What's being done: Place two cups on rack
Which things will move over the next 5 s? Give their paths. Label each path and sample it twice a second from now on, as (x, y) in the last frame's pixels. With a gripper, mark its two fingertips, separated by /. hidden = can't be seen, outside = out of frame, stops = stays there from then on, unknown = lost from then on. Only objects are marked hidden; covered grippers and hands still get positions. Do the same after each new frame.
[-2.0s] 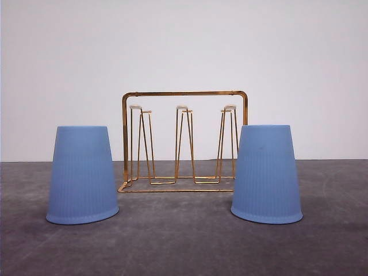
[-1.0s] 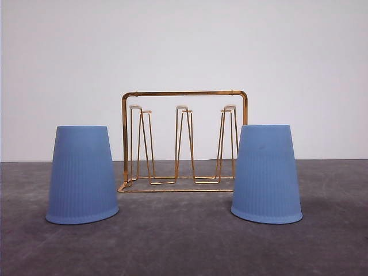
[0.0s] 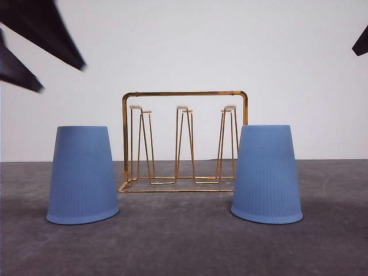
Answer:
blue ribbed cup: (83, 175) (84, 174) (91, 151) (100, 85) (125, 88) (131, 131) (133, 135) stops
blue ribbed cup: (267, 175) (267, 175) (267, 175) (267, 175) (267, 175) (267, 175) (267, 175) (267, 175) (266, 174) (268, 162) (252, 59)
left gripper: (84, 68)/(42, 90) (118, 152)/(66, 160) (120, 142)/(71, 147) (126, 80)/(81, 86) (146, 83)/(107, 89) (147, 121)/(110, 125) (119, 89)/(83, 102) (85, 86)/(47, 103) (48, 105)/(6, 125) (44, 106)/(0, 127) (44, 106)/(0, 127)
right gripper: (353, 49)/(358, 55) (351, 48)/(355, 53) (351, 47)/(355, 52) (351, 47)/(355, 52) (350, 46)/(355, 51) (350, 46)/(354, 51) (347, 47)/(352, 52) (317, 71)/(347, 82) (253, 135)/(293, 138) (238, 152)/(287, 154) (226, 55)/(271, 61)

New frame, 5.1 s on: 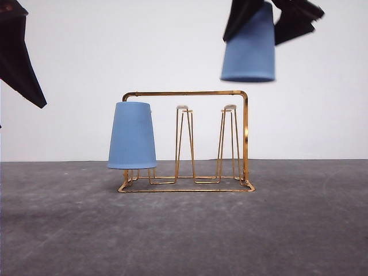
blue ribbed cup: (250, 43) (241, 84) (233, 128) (228, 136) stops
left gripper: (44, 106)/(0, 127) (44, 106)/(0, 127) (44, 106)/(0, 127) (44, 106)/(0, 127) (44, 106)/(0, 127) (42, 107)/(6, 123) (30, 113)/(17, 118) (27, 114)/(20, 117) outside outside outside
right gripper: (225, 40)/(269, 46) (218, 80)/(261, 85) (211, 123)/(252, 127) (248, 91)/(287, 101) (286, 62)/(325, 80) (311, 84)/(348, 100) (328, 94)/(341, 100) (332, 94)/(338, 99) stops

